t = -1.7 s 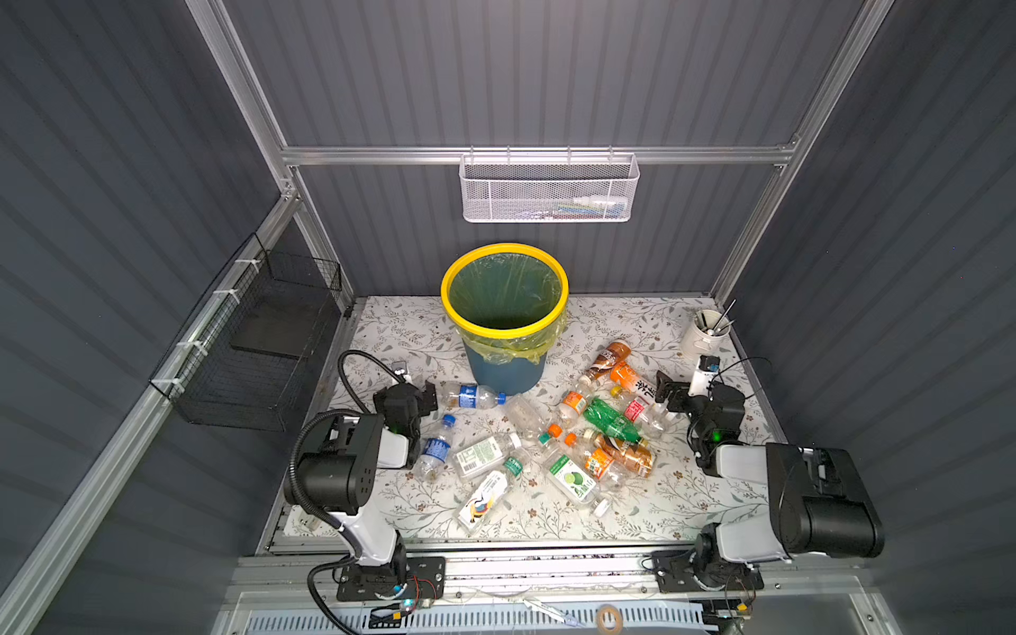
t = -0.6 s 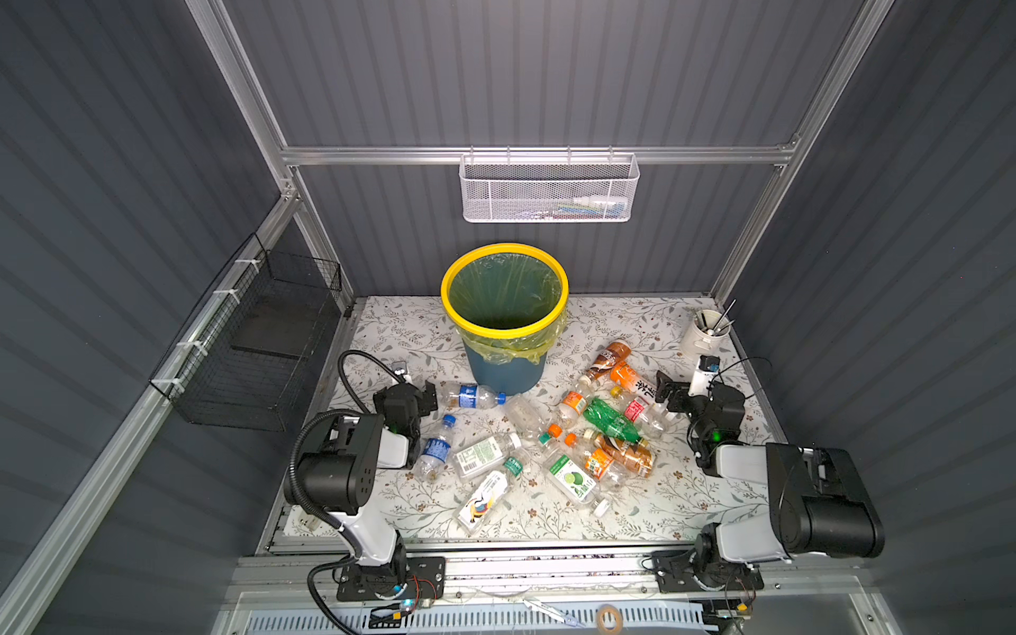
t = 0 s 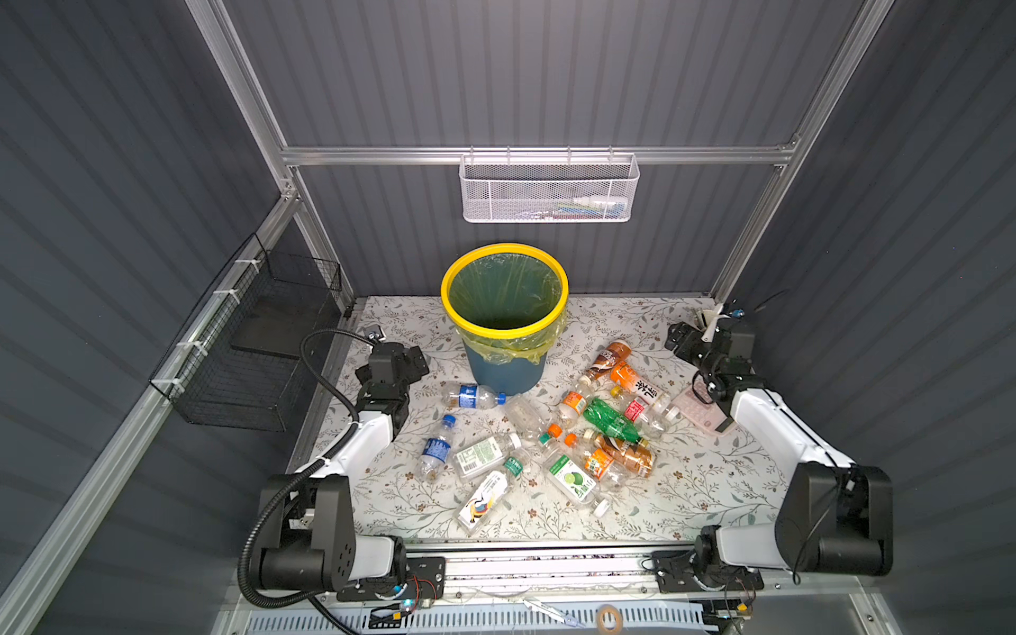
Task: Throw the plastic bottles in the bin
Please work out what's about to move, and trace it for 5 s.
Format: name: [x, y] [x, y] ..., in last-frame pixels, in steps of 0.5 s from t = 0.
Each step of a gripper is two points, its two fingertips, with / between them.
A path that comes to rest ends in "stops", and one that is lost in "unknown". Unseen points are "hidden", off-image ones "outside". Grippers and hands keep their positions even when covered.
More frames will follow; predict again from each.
brown coffee bottle: [605, 362] [605, 362] [605, 362] [610, 351] [629, 298] [575, 270] [483, 317] hidden hidden hidden hidden
blue-label water bottle: [435, 449] [435, 449] [435, 449] [435, 449] [435, 449] [435, 449] [435, 449] [435, 449] [435, 449] [435, 449] [416, 402]
left gripper: [403, 349]/[424, 356] [406, 360]/[425, 373] [408, 370]/[426, 391] [408, 372]/[425, 395] [406, 375]/[424, 399] [406, 379]/[424, 404] [418, 391]/[433, 415] [435, 416]/[452, 432] [433, 436]/[459, 446] [430, 444]/[455, 454] [412, 404]/[433, 410]
right gripper: [673, 325]/[667, 346] [638, 335]/[642, 355] [603, 344]/[618, 364] [611, 337]/[624, 351] [635, 287]/[646, 306] [600, 242]/[614, 264] [581, 264]/[596, 284] [625, 311]/[639, 331] [641, 329]/[656, 349] [644, 332]/[659, 353] [651, 339]/[665, 359]

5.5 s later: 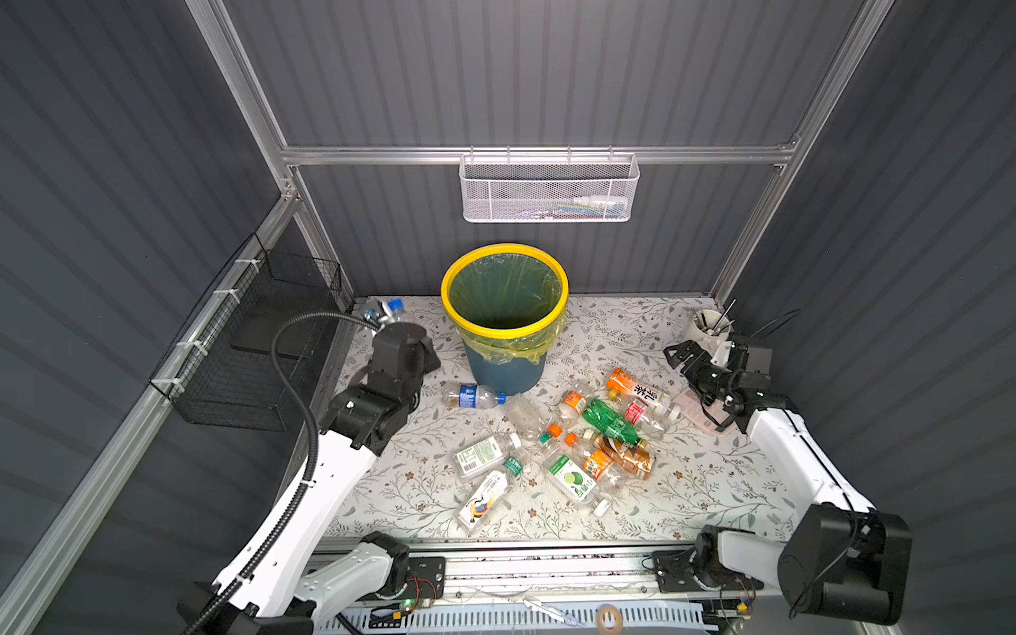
blue-label water bottle: [379, 314] [466, 321] hidden hidden hidden hidden hidden hidden hidden hidden hidden
white-label bottle with green neck: [491, 494] [491, 494] [491, 494] [491, 494] [491, 494] hidden [491, 494] [494, 441] [498, 346] [497, 244] [492, 322]
left gripper: [378, 325]/[400, 327] [447, 305]/[458, 322] [466, 328]/[473, 353] [475, 388]/[479, 416] [507, 457]/[510, 486] [503, 492]/[518, 518] [491, 489]/[510, 511] [487, 447]/[510, 462] [483, 365]/[511, 372] [512, 269]/[529, 289] [492, 315]/[495, 344]

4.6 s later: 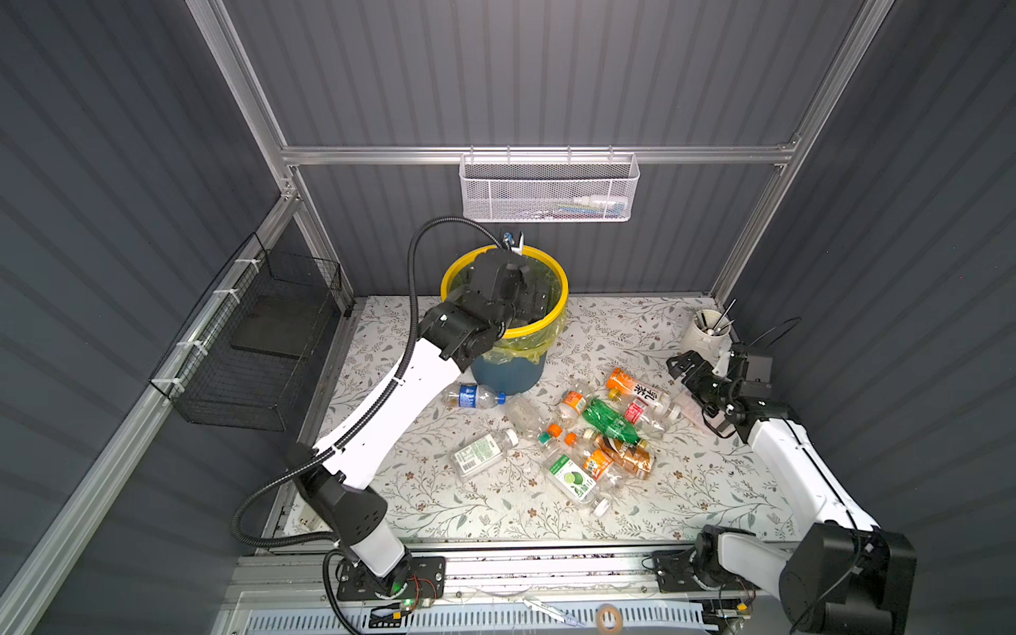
orange and white bottle: [641, 392] [641, 392] [641, 392] [641, 392] [641, 392] [641, 390] [649, 369] [657, 340] [611, 302] [511, 300] hidden
left gripper: [538, 279]/[543, 313] [481, 324]/[483, 352] [467, 371]/[472, 395] [469, 393]/[472, 418] [472, 400]/[473, 426] [473, 400]/[473, 427] [474, 404]/[472, 433] [475, 410]/[470, 442] [476, 419]/[471, 449] [480, 423]/[476, 453] [500, 440]/[493, 473]
right gripper: [667, 359]/[676, 378] [667, 364]/[676, 381] [656, 371]/[641, 391] [646, 370]/[640, 394] [641, 372]/[635, 395] [641, 374]/[632, 393] [652, 356]/[642, 371] [663, 329]/[655, 341] [625, 288]/[625, 304] [566, 252]/[582, 275] [627, 310]/[649, 336]

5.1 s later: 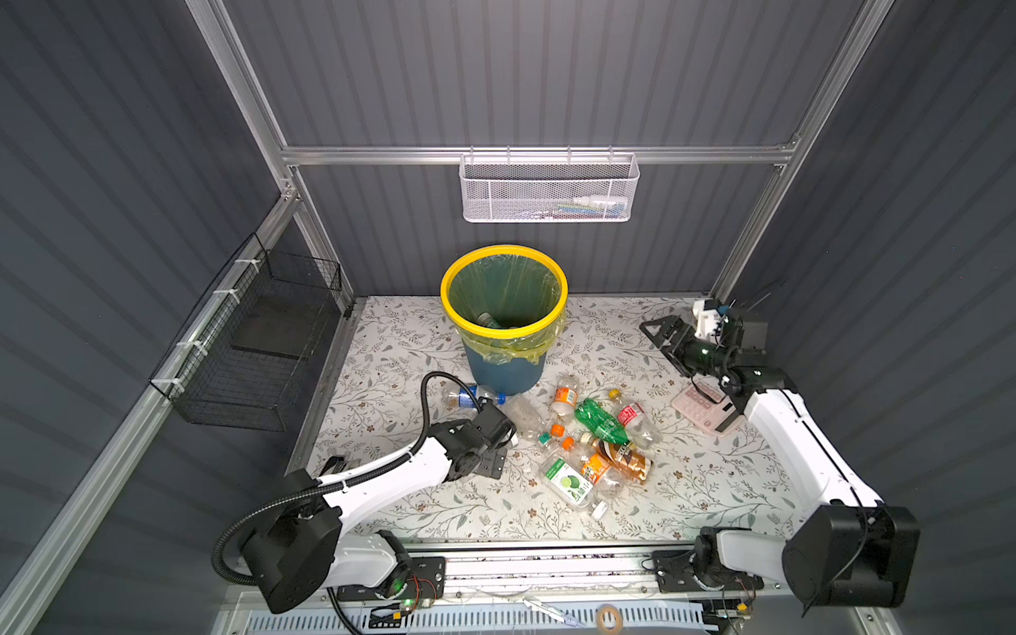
clear bottle with pale label and white cap: [483, 452] [483, 452] [483, 452] [483, 455] [458, 419] [441, 353] [508, 318] stops
left gripper: [505, 444]/[497, 478] [492, 440]/[503, 471] [488, 442]/[502, 474] [484, 445]/[497, 475] [449, 425]/[473, 435] [433, 362]/[458, 364] [518, 283]/[520, 311] [464, 320]/[470, 351] [450, 355]/[457, 383] [442, 381]/[451, 406] [444, 389]/[452, 415]
right gripper: [640, 324]/[662, 351] [656, 335]/[675, 359] [657, 339]/[676, 364] [661, 342]/[680, 369] [665, 346]/[683, 375] [667, 344]/[685, 376] [671, 343]/[687, 373] [663, 359]/[675, 388] [644, 383]/[643, 408] [634, 397]/[626, 421] [643, 390]/[635, 412]

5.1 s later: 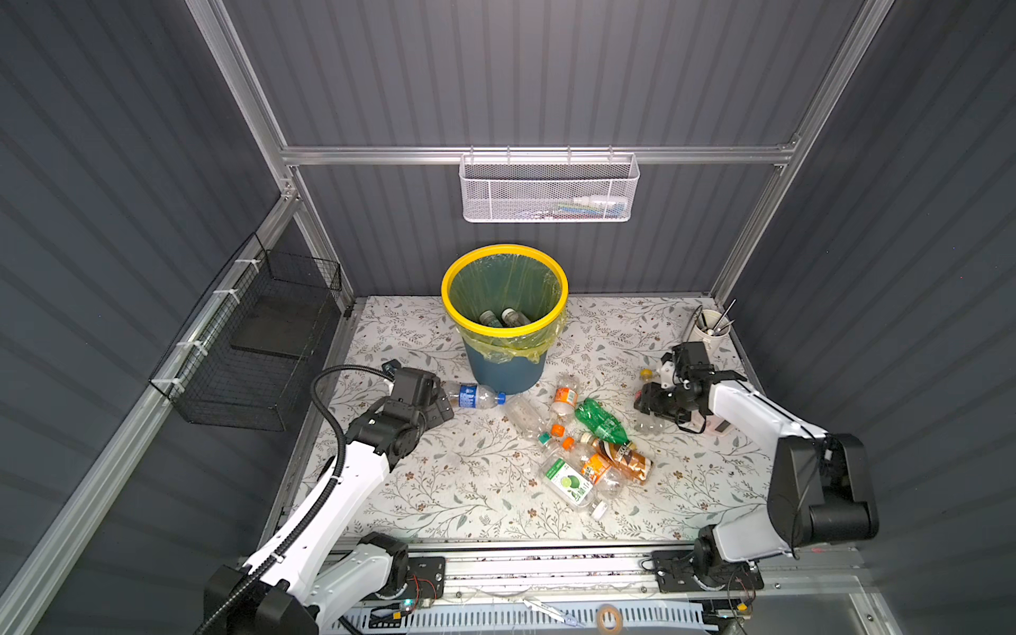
red-label bottle with yellow cap: [648, 402] [631, 303] [562, 310] [498, 322] stops
blue-label water bottle: [472, 395] [472, 395] [472, 395] [472, 395] [472, 395] [472, 395] [472, 395] [471, 396] [464, 404] [444, 389] [482, 295]
left gripper: [444, 391]/[452, 418] [444, 401]/[452, 428] [446, 401]/[455, 428] [448, 400]/[458, 427] [453, 398]/[465, 423] [460, 391]/[472, 414] [470, 385]/[466, 411] [474, 386]/[466, 410] [470, 393]/[459, 415] [451, 379]/[442, 400] [485, 277]/[492, 306]
right gripper: [646, 387]/[638, 408] [637, 297]/[620, 313] [628, 300]/[627, 320] [621, 317]/[633, 340] [630, 374]/[620, 392] [626, 373]/[616, 391] [630, 373]/[620, 392] [635, 375]/[626, 394] [640, 378]/[632, 397] stops

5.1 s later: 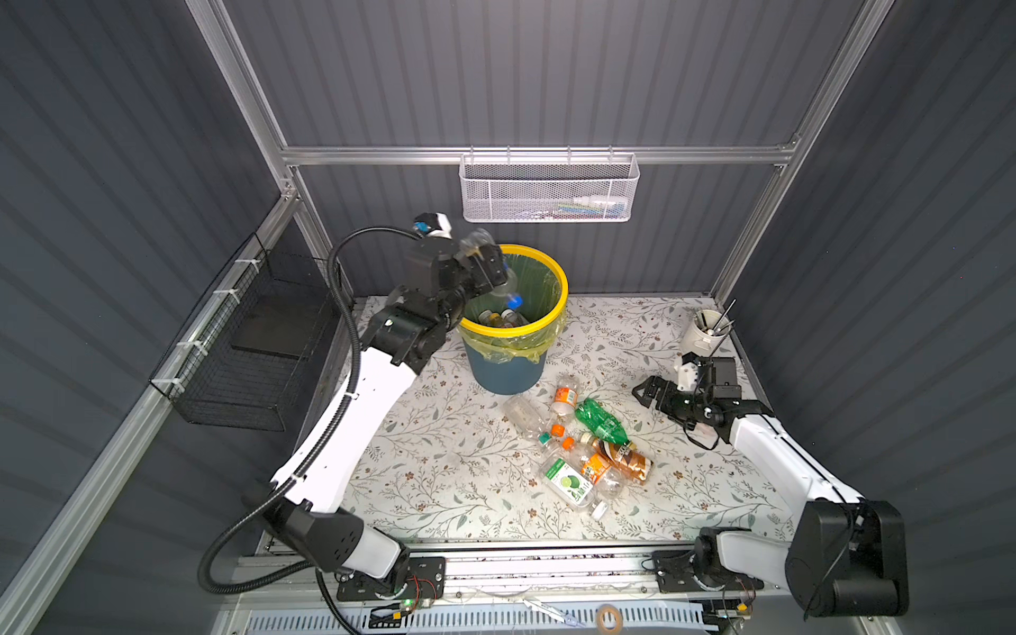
blue-label water bottle: [492, 270] [517, 311] stops
green soda bottle: [602, 422] [602, 422] [602, 422] [602, 422] [612, 418] [628, 393] [612, 329] [520, 271] [495, 317] stops
left gripper: [494, 249]/[505, 281] [453, 290]/[465, 321] [453, 359]/[464, 381] [445, 384]/[454, 406] [447, 389]/[456, 411] [449, 392]/[458, 413] [452, 396]/[461, 416] [457, 396]/[469, 416] [477, 388]/[490, 410] [505, 393]/[508, 417] [530, 397]/[523, 425]
right gripper: [643, 379]/[637, 398] [641, 379]/[635, 398] [622, 385]/[612, 406] [608, 402]/[598, 422] [615, 405]/[602, 421] [629, 383]/[615, 396] [613, 314]/[609, 329] [547, 237]/[563, 254] [632, 296]/[642, 323] [650, 331]/[654, 354] [664, 362]/[663, 380]

